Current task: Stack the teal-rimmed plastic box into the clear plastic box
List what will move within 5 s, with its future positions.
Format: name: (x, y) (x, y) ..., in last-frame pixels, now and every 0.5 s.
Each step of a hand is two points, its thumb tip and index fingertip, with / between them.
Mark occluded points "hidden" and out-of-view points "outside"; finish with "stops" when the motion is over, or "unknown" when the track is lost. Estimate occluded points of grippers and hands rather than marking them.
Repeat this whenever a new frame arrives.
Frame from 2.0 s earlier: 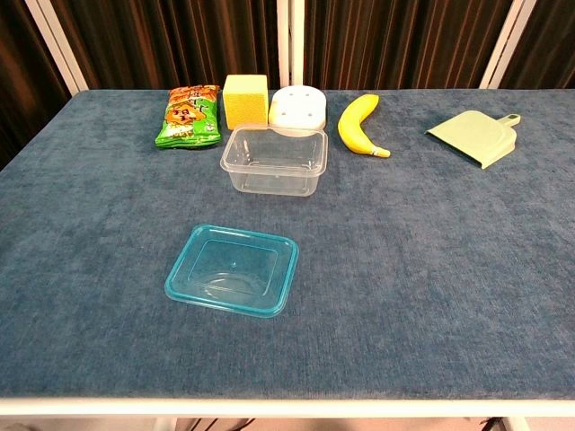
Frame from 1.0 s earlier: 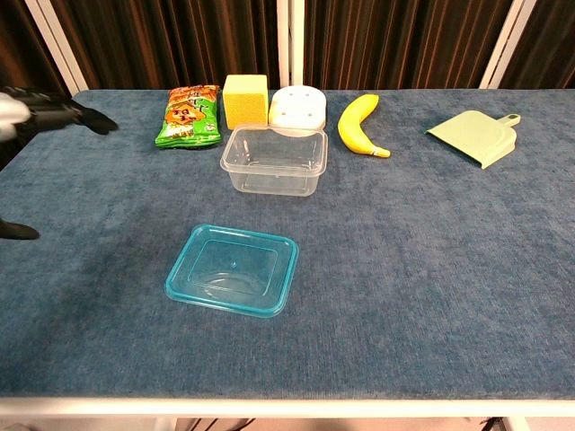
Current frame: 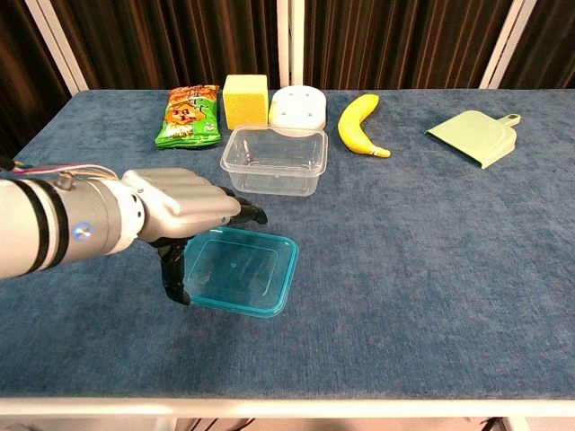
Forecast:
teal-rimmed plastic lid: (233, 270) (233, 270) (227, 256) (212, 221) (213, 145) (261, 133) (273, 143) (271, 145) (268, 148) (270, 147) (272, 146)
five-fingered robot hand: (188, 303)/(265, 222) (190, 306)/(262, 225) (186, 295)/(254, 213) (172, 263)/(233, 181) (177, 186)/(229, 108) (232, 162)/(275, 106) (245, 168)/(285, 116) (244, 171)/(282, 120) (240, 174)/(278, 122) (244, 174)/(282, 119) (250, 175)/(291, 116)

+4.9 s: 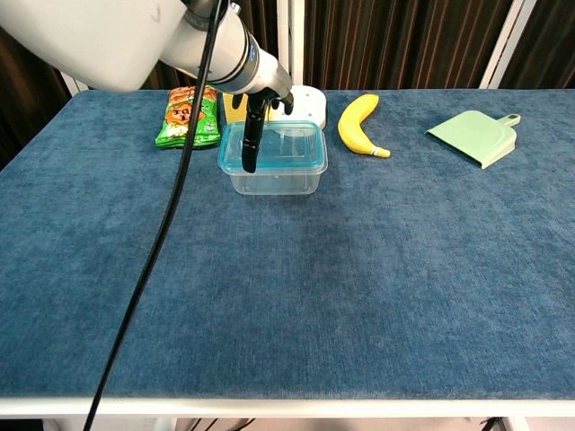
five-fingered robot hand: (250, 171)/(288, 113) (250, 189)/(299, 128) (253, 202)/(309, 138) (257, 207)/(312, 144) (252, 195)/(310, 126) (197, 218)/(256, 155) (192, 228)/(245, 171) (203, 215)/(254, 159) (214, 195)/(259, 138) (217, 194)/(261, 136) (220, 197)/(263, 137)

